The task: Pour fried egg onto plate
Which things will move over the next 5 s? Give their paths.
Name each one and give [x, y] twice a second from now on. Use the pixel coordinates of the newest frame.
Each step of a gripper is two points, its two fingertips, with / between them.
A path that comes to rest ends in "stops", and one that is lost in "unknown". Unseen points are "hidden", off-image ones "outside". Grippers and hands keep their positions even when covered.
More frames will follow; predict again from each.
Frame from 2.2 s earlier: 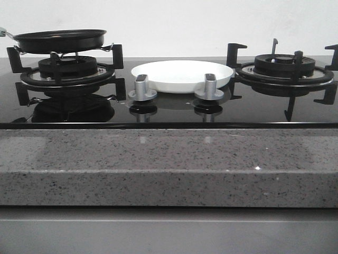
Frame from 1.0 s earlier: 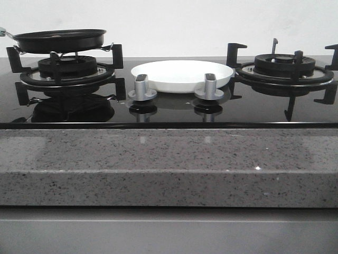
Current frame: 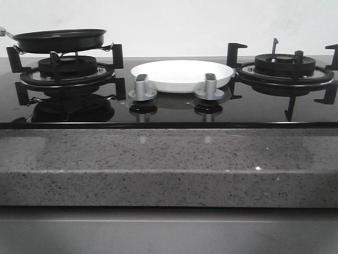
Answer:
white plate: [182, 76] [182, 76] [182, 76] [182, 76] [182, 76] [181, 75] [180, 70] [180, 47] [178, 22] [178, 67] [178, 70]
right gripper: outside outside outside [274, 28]/[297, 34] [241, 56]/[261, 59] [221, 73]/[233, 74] [222, 66]/[227, 66] [225, 40]/[229, 41] [230, 14]/[235, 15] [234, 53]/[240, 54] [233, 56]/[239, 57]

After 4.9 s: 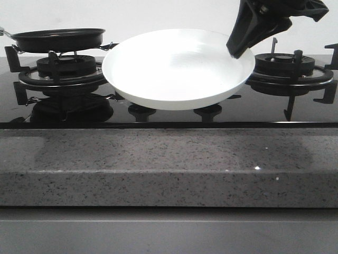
black frying pan: [58, 41] [58, 41] [58, 41] [58, 41] [58, 41] [60, 35] [67, 20] [92, 0] [123, 0] [151, 0] [156, 0]
fried egg: hidden hidden hidden [58, 39] [58, 39] [61, 34] [70, 19] [98, 0] [126, 2] [149, 2] [165, 20]
left gripper: outside outside outside outside [12, 10]/[0, 40] [9, 15]/[1, 30] [10, 3]/[2, 15] outside outside outside outside

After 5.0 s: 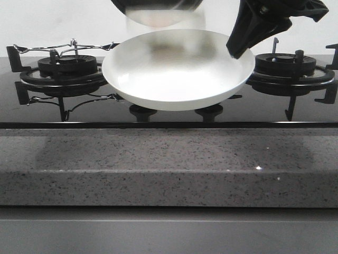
black frying pan: [156, 0] [148, 0] [113, 6] [77, 13] [62, 33] [60, 38] [60, 40] stops
fried egg: [165, 20] [159, 81] [159, 82] [159, 82] [159, 82] [159, 82] [159, 82] [159, 82] [159, 82] [159, 82] [160, 72]
left gripper: outside outside outside outside [11, 8]/[2, 21] [9, 17]/[2, 30] outside outside outside outside outside

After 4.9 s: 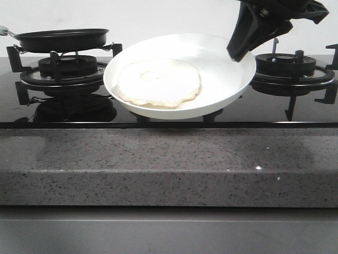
white plate: [180, 76] [183, 32] [175, 41] [179, 66] [180, 76] stops
fried egg: [159, 82] [162, 37] [157, 41] [161, 65] [163, 75] stops
right gripper: [234, 59]/[239, 60] [238, 26]/[243, 27] [221, 39]/[226, 39] [221, 62]/[226, 63] outside outside outside outside outside outside outside

